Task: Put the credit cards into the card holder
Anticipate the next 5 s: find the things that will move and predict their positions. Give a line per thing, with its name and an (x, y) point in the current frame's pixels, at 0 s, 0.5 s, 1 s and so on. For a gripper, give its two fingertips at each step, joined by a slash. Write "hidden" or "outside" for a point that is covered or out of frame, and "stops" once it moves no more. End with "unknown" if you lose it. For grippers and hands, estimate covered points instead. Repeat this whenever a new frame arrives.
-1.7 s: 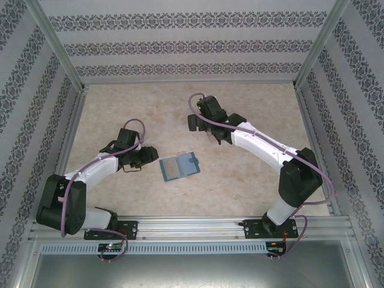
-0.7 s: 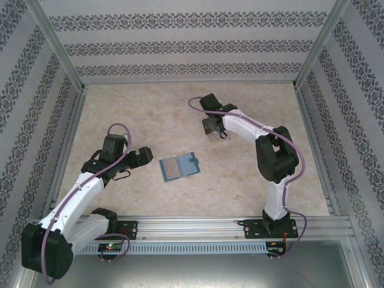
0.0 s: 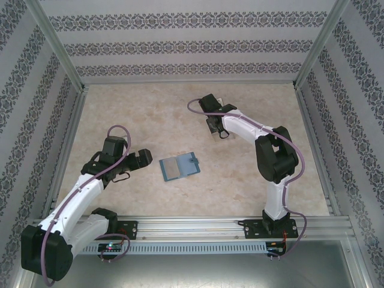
robot's right gripper: (219, 124)/(235, 118) (224, 123)/(228, 121) (223, 124)/(228, 122) (223, 125)/(232, 121) (221, 127)/(231, 122) (223, 126)/(233, 122) (226, 124)/(237, 120) (228, 123)/(234, 120) (228, 122)/(234, 119) (228, 122)/(233, 120) (226, 126)/(234, 123)

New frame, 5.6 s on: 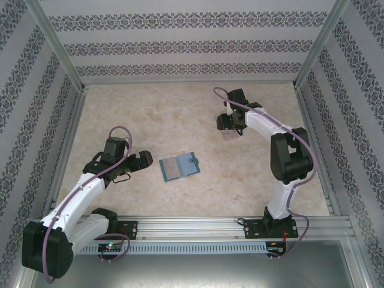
teal card holder: (179, 166) (179, 166) (179, 166) (179, 166) (179, 166) (179, 166) (179, 166) (179, 167) (178, 167) (174, 170) (168, 173)
blue credit card: hidden (225, 126) (223, 126) (219, 126) (222, 125) (210, 139) (189, 159) (181, 166) (181, 166) (177, 168) (172, 171)
clear plastic card stand: (229, 127) (224, 128) (221, 128) (217, 129) stops
robot's left gripper: (131, 164)/(150, 159) (133, 165)/(151, 160) (134, 165)/(152, 159) (133, 164)/(152, 158) (133, 164)/(152, 158) (141, 161)/(157, 154) (142, 175)/(158, 168) (146, 179)/(163, 173) (147, 178)/(164, 172) (147, 178)/(162, 172) (148, 178)/(157, 174)
robot's right gripper: (221, 125)/(233, 125) (216, 125)/(225, 126) (216, 124)/(222, 125) (218, 125)/(220, 125) (221, 125)/(222, 125) (223, 128)/(223, 128) (188, 163)/(188, 163) (186, 166)/(186, 166) (188, 163)/(189, 163) (184, 166)/(184, 166) (179, 169)/(179, 169)

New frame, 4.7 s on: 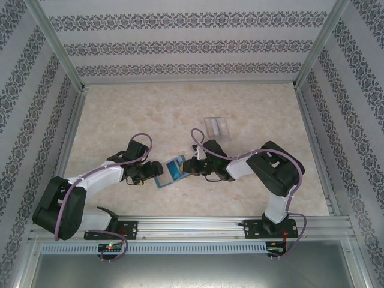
blue credit card: (175, 169) (170, 172) (167, 173) (164, 173) (162, 175) (163, 174) (162, 174) (162, 174) stops
robot's left gripper: (147, 178)/(161, 173) (149, 177)/(156, 175) (155, 172)/(159, 170) (153, 169)/(163, 166) (154, 169)/(161, 167) (150, 173)/(158, 170) stops
robot's right gripper: (182, 169)/(182, 169) (176, 172)/(176, 172) (172, 172)/(172, 172) (170, 173)/(170, 174) (169, 173)/(169, 173) (170, 172)/(173, 173) (168, 174)/(169, 175) (167, 175)/(168, 175) (168, 171)/(173, 172) (176, 174)/(183, 175) (171, 173)/(179, 175)

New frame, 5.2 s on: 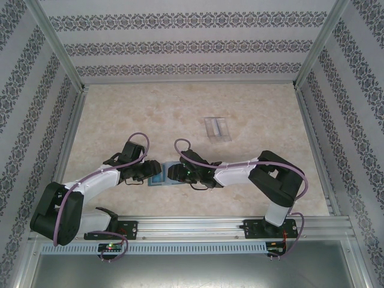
robot's left gripper: (151, 173)/(160, 170) (151, 173)/(160, 170) (146, 171)/(156, 167) (143, 170)/(153, 166) (145, 174)/(154, 170) stops
robot's right gripper: (170, 174)/(177, 176) (166, 175)/(173, 176) (163, 174)/(170, 175) (166, 172)/(175, 173) (171, 176)/(180, 178) (169, 177)/(178, 179) (169, 177)/(177, 179) (166, 177)/(175, 178) (160, 174)/(168, 176) (167, 176)/(177, 178) (165, 177)/(176, 179)

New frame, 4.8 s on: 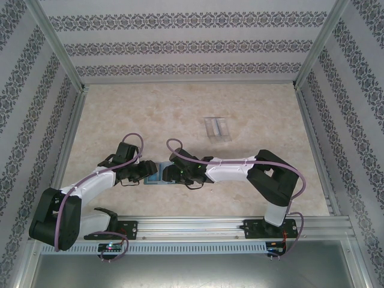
robot's left gripper: (146, 174)/(156, 170) (147, 174)/(156, 170) (146, 174)/(155, 170) (141, 171)/(149, 166) (137, 169)/(145, 162) (127, 163)/(136, 155) (129, 161)/(137, 154) (134, 162)/(142, 155) (135, 164)/(143, 156) stops
robot's right gripper: (166, 177)/(177, 179) (162, 176)/(173, 178) (159, 174)/(169, 177) (153, 172)/(162, 175) (146, 168)/(154, 171) (136, 161)/(144, 163) (138, 159)/(145, 160) (167, 164)/(175, 165) (170, 174)/(180, 177) (167, 173)/(177, 175) (160, 171)/(169, 173)

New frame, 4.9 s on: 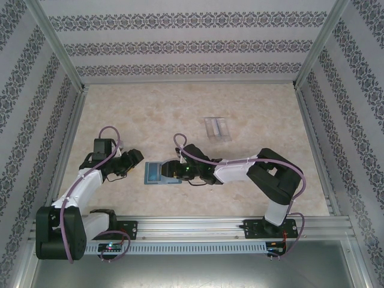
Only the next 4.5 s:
clear plastic card stand: (217, 130) (217, 130) (217, 130) (217, 130) (217, 130) (217, 130) (219, 129) (222, 128) (226, 128) (229, 127)
robot's left gripper: (134, 166)/(143, 158) (129, 164)/(143, 153) (122, 164)/(137, 152) (132, 163)/(149, 154) (135, 143)/(155, 140) (136, 146)/(157, 144) (136, 154)/(156, 148) (137, 154)/(157, 148) stops
robot's right gripper: (162, 171)/(171, 173) (151, 167)/(159, 169) (146, 178)/(155, 178) (181, 155)/(201, 148) (217, 135)/(239, 135) (211, 130)/(231, 127) (217, 127)/(237, 124) (222, 125)/(240, 121) (224, 123)/(237, 120) (228, 121)/(231, 120)

